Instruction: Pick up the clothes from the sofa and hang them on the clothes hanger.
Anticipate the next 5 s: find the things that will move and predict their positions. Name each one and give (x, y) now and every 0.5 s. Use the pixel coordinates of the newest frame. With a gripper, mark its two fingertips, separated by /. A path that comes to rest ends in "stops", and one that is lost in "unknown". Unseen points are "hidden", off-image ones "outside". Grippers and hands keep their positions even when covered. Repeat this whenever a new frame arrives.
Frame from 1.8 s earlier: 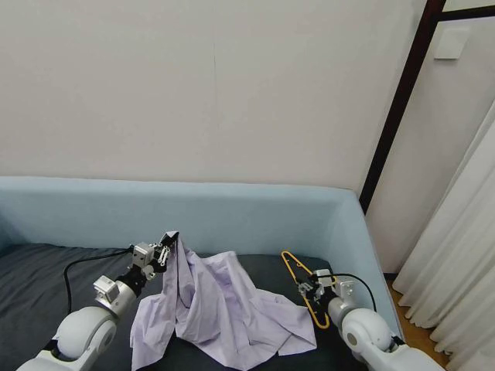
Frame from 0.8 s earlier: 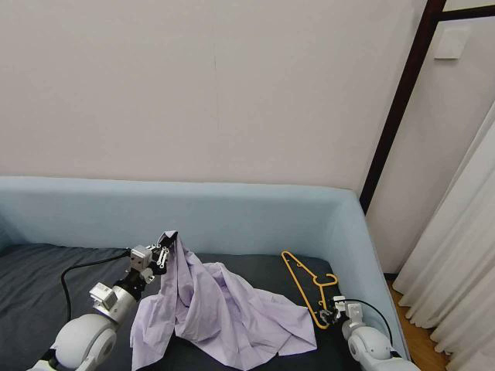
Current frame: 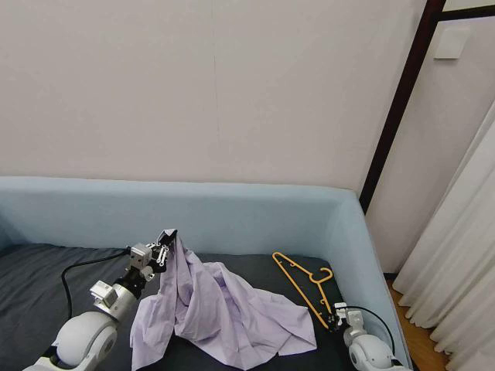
lavender shirt: (216, 310) (216, 309) (215, 308) (215, 307) (214, 306) (214, 305) (220, 306) (224, 306) (224, 298) (224, 294) (223, 304)
orange clothes hanger: (306, 287) (283, 230) (246, 263) (247, 271) (249, 278) (251, 286) (254, 270) (251, 266) (247, 256) (247, 247) (242, 259)
robot's left gripper: (174, 232)/(174, 232) (175, 230)/(175, 230) (175, 228)/(175, 228) (177, 229)/(177, 229) (175, 228)/(175, 228) (174, 227)/(174, 227) (193, 242)/(193, 242) (221, 266)/(221, 266) (236, 282)/(236, 282) (231, 274)/(231, 274) (213, 249)/(213, 249)
robot's right gripper: (332, 313)/(331, 313) (325, 259)/(323, 260) (306, 283)/(304, 284) (295, 297)/(294, 298) (303, 304)/(302, 305) (311, 300)/(310, 302) (310, 286)/(309, 287) (305, 274)/(304, 275) (291, 280)/(290, 282) (297, 256)/(296, 257) (299, 267)/(298, 269)

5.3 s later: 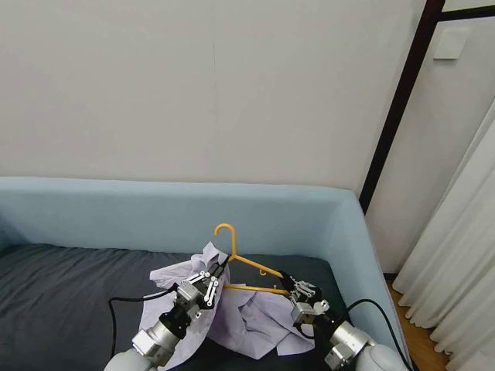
lavender shirt: (220, 311) (215, 284) (215, 274) (220, 277) (217, 279) (215, 281) (211, 282) (207, 282) stops
orange clothes hanger: (225, 271) (226, 239) (234, 230) (237, 229) (234, 231) (230, 233) (231, 237) (233, 241) (237, 239) (235, 239) (232, 239)
robot's left gripper: (224, 257)/(224, 257) (238, 268)/(238, 268) (225, 264)/(225, 264) (183, 274)/(195, 287) (128, 222)/(148, 248) (137, 224)/(149, 242) (142, 234)/(145, 239) (130, 239)/(130, 239) (114, 240)/(115, 240) (117, 257)/(117, 257) (114, 263)/(118, 268)
robot's right gripper: (283, 274)/(282, 276) (275, 257)/(274, 258) (279, 253)/(278, 254) (285, 248)/(283, 249) (279, 252)/(278, 253) (281, 249)/(279, 250) (276, 255)/(275, 256) (281, 258)/(279, 259) (286, 257)/(285, 258) (289, 255)/(288, 256) (282, 254)/(280, 255)

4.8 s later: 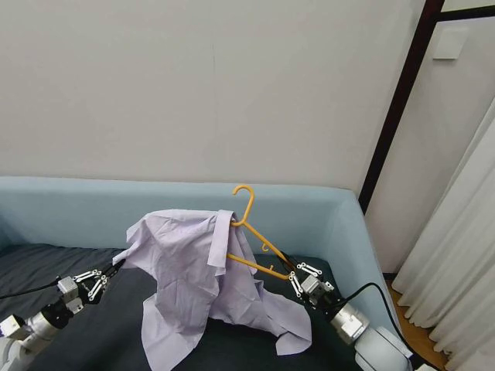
lavender shirt: (204, 282) (201, 286) (199, 290) (197, 293) (199, 290) (197, 285) (197, 279) (191, 279) stops
orange clothes hanger: (234, 238) (229, 242) (224, 245) (219, 247) (222, 243) (229, 236) (234, 231) (225, 236) (218, 240) stops
robot's left gripper: (121, 260)/(122, 260) (97, 257)/(105, 273) (112, 227)/(118, 259) (130, 244)/(129, 263) (135, 249)/(135, 251) (123, 251)/(123, 251) (130, 254)/(130, 254) (127, 245)/(127, 245) (126, 242)/(126, 242) (126, 243)/(126, 246) (107, 236)/(108, 259)
robot's right gripper: (282, 255)/(281, 257) (282, 255)/(280, 256) (278, 255)/(276, 256) (276, 253)/(275, 254) (277, 250)/(276, 251) (286, 246)/(285, 247) (285, 249)/(284, 250) (272, 264)/(271, 265) (264, 267)/(263, 268) (266, 267)/(264, 268) (271, 260)/(270, 262)

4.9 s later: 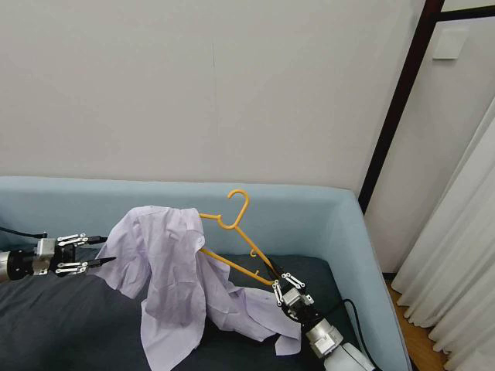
lavender shirt: (187, 282) (194, 280) (194, 279) (194, 279) (193, 280) (193, 280) (194, 278) (198, 276) (201, 274) (203, 282) (194, 288)
orange clothes hanger: (220, 239) (228, 236) (228, 234) (228, 233) (226, 234) (225, 234) (226, 233) (227, 231) (227, 227) (223, 231) (207, 236)
robot's left gripper: (111, 239)/(112, 258) (109, 212)/(116, 248) (184, 233)/(210, 255) (182, 224)/(212, 238) (197, 222)/(215, 230) (204, 225)/(205, 226) (213, 235)/(213, 235) (214, 269)/(214, 269) (196, 262)/(199, 264) (174, 249)/(190, 271) (145, 207)/(153, 244)
robot's right gripper: (269, 262)/(268, 263) (275, 257)/(274, 258) (277, 254)/(276, 255) (275, 255)/(274, 256) (274, 254)/(273, 255) (272, 256)/(271, 257) (274, 254)/(273, 255) (275, 248)/(273, 249) (277, 244)/(276, 245) (274, 245)/(273, 246) (266, 247)/(265, 248)

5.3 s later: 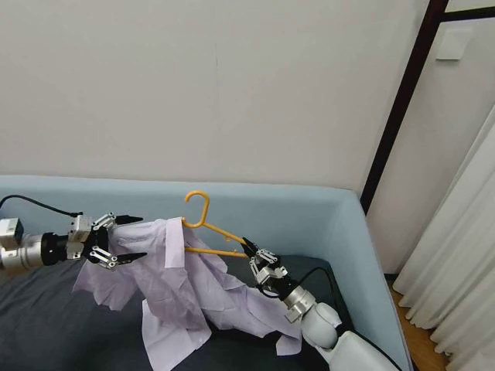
lavender shirt: (178, 285) (180, 291) (182, 291) (185, 291) (189, 291) (186, 284) (188, 286) (190, 284) (189, 284) (189, 284) (208, 274)
orange clothes hanger: (189, 236) (189, 240) (190, 238) (192, 234) (195, 232) (193, 220) (196, 224) (199, 221) (196, 221) (196, 221) (200, 214)
robot's left gripper: (140, 221)/(143, 252) (164, 217)/(161, 247) (170, 231)/(166, 249) (172, 238)/(171, 240) (174, 235)/(173, 237) (170, 223)/(170, 225) (174, 226)/(174, 228) (176, 223)/(176, 225) (174, 223)/(173, 225) (173, 223)/(173, 225) (177, 218)/(177, 220)
robot's right gripper: (245, 241)/(244, 242) (245, 244)/(244, 245) (247, 241)/(246, 242) (251, 236)/(250, 237) (259, 229)/(248, 237) (256, 264)/(235, 280) (238, 269)/(223, 268) (232, 273)/(220, 269) (228, 268)/(222, 266) (230, 266)/(230, 266) (274, 219)/(274, 218)

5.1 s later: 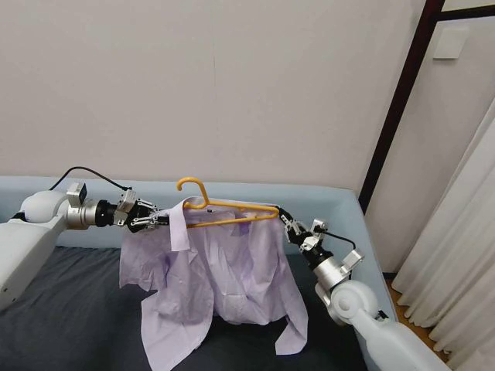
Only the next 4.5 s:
lavender shirt: (211, 272) (209, 266) (208, 264) (207, 263) (210, 272) (227, 278) (230, 275) (230, 277) (232, 289) (233, 294)
orange clothes hanger: (200, 213) (202, 207) (201, 206) (201, 205) (212, 214) (229, 220) (230, 214) (230, 217) (234, 234) (235, 242)
robot's left gripper: (178, 217)/(178, 219) (179, 210)/(179, 212) (180, 208)/(180, 210) (177, 204)/(178, 206) (189, 216)/(189, 218) (209, 221)/(209, 223) (211, 212)/(211, 214) (205, 213)/(205, 215) (213, 234)/(212, 236) (212, 236)/(211, 238)
robot's right gripper: (280, 208)/(279, 208) (285, 192)/(285, 192) (265, 203)/(265, 203) (245, 220)/(245, 220) (230, 219)/(230, 219) (220, 254)/(220, 254) (226, 265)/(221, 272) (268, 225)/(255, 248) (286, 233)/(272, 260) (291, 249)/(282, 271)

